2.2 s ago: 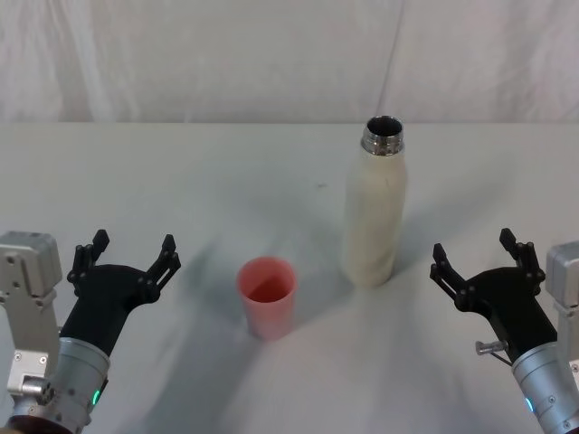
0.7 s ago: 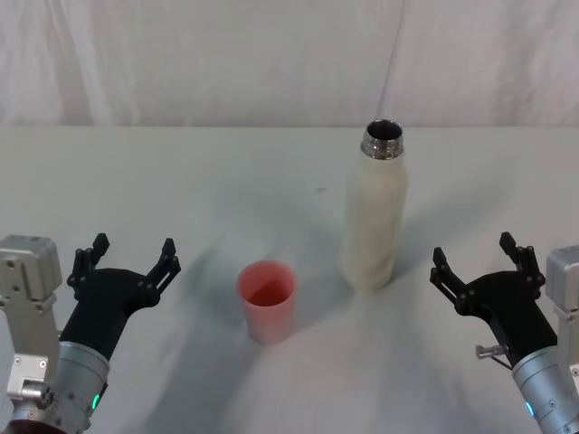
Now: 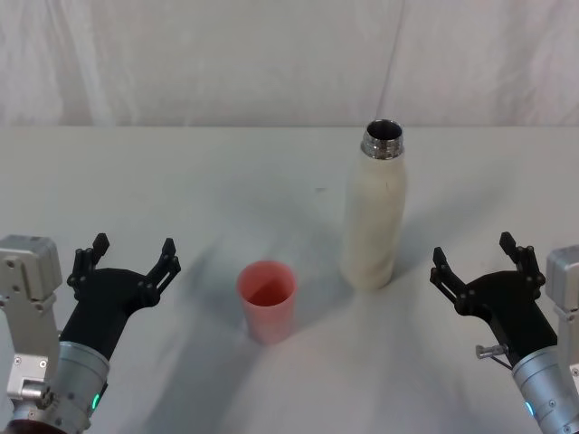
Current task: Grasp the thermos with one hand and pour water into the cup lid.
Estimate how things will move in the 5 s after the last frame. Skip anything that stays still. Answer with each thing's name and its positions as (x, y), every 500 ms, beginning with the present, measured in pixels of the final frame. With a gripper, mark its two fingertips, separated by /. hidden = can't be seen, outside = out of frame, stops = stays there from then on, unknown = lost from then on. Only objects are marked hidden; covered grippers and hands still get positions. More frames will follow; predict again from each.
robot's right gripper: (436, 243)/(500, 230) (436, 243)/(500, 230) (426, 240)/(488, 225) (389, 226)/(449, 207) (363, 224)/(421, 203) (358, 219)/(413, 200) (351, 215)/(406, 195) (343, 216)/(397, 198) (340, 214)/(393, 196) (333, 211)/(386, 194) (337, 210)/(388, 195)

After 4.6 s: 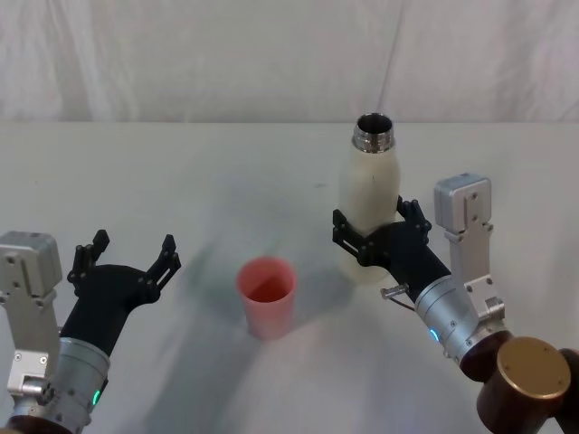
cream thermos bottle: (368, 204) (372, 205) (385, 193) (392, 187) (400, 182) (408, 176) (407, 176) (400, 179) (393, 184) (389, 188) (384, 194)
robot's right gripper: (333, 211)/(386, 194) (338, 211)/(389, 195) (351, 198)/(404, 181) (368, 187)/(424, 168) (372, 182)/(428, 163) (372, 182)/(427, 164) (371, 184)/(427, 165) (361, 197)/(416, 172) (356, 205)/(409, 170) (356, 209)/(405, 167) (355, 217)/(398, 169)

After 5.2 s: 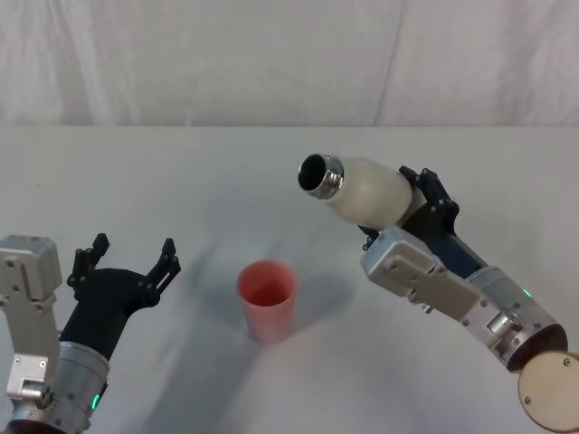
cream thermos bottle: (382, 196) (382, 204) (379, 207) (374, 211) (366, 219) (364, 222) (366, 216) (371, 210) (370, 207) stops
robot's right gripper: (354, 220)/(394, 170) (356, 226)/(388, 175) (354, 232)/(380, 181) (353, 236)/(374, 185) (345, 246)/(361, 196) (344, 248)/(356, 198) (351, 237)/(360, 188) (353, 233)/(362, 184) stops

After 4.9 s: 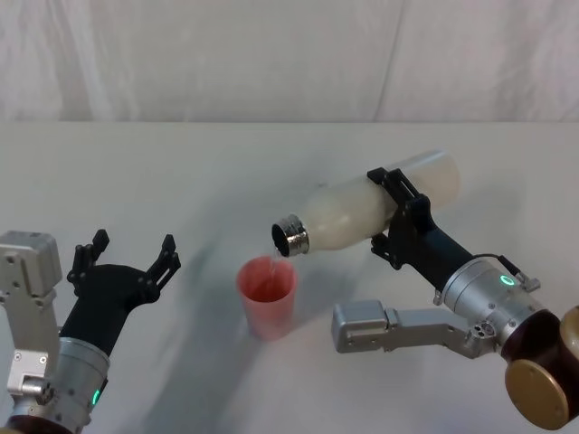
cream thermos bottle: (370, 203) (371, 206) (366, 209) (361, 212) (372, 214) (392, 210) (420, 201) (424, 199) (412, 196) (406, 191) (400, 191)
robot's right gripper: (353, 232)/(362, 182) (352, 233)/(366, 182) (345, 235)/(365, 183) (337, 234)/(365, 181) (336, 232)/(378, 180) (363, 223)/(418, 179) (391, 215)/(450, 185) (390, 211)/(446, 191) (373, 207)/(428, 188) (369, 202)/(424, 183) (363, 199)/(418, 180)

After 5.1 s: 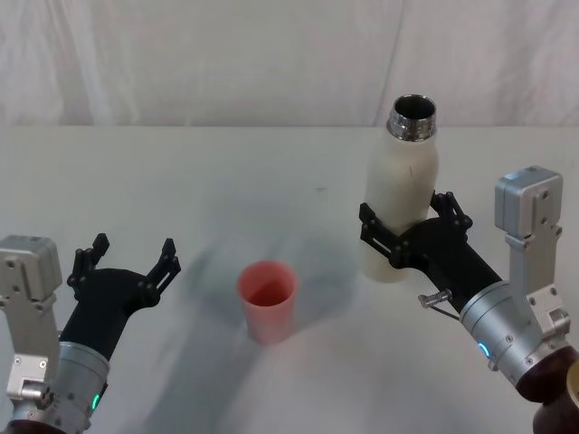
cream thermos bottle: (399, 191) (395, 191) (384, 198) (373, 206) (365, 212) (366, 216) (367, 220) (368, 224) (369, 227) (372, 228) (374, 228)
robot's right gripper: (362, 199)/(417, 180) (358, 199)/(414, 179) (349, 206)/(404, 185) (338, 220)/(390, 197) (329, 224)/(381, 202) (331, 225)/(382, 206) (332, 227)/(383, 209) (330, 228)/(384, 208) (342, 229)/(397, 207) (364, 232)/(421, 212) (383, 237)/(443, 217)

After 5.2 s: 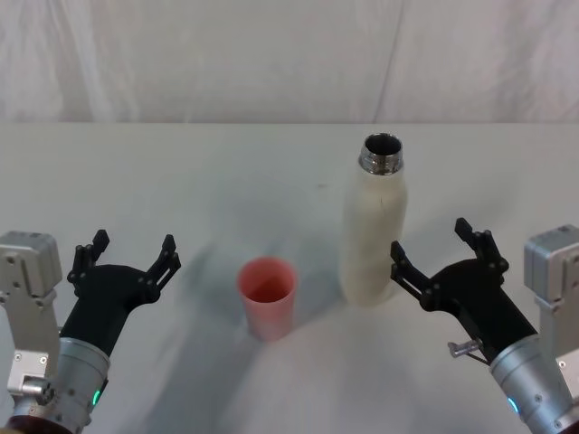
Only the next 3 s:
robot's right gripper: (394, 242)/(456, 222) (417, 247)/(482, 229) (426, 249)/(491, 234) (427, 246)/(492, 232) (414, 244)/(479, 227) (403, 240)/(466, 221) (403, 240)/(467, 222)

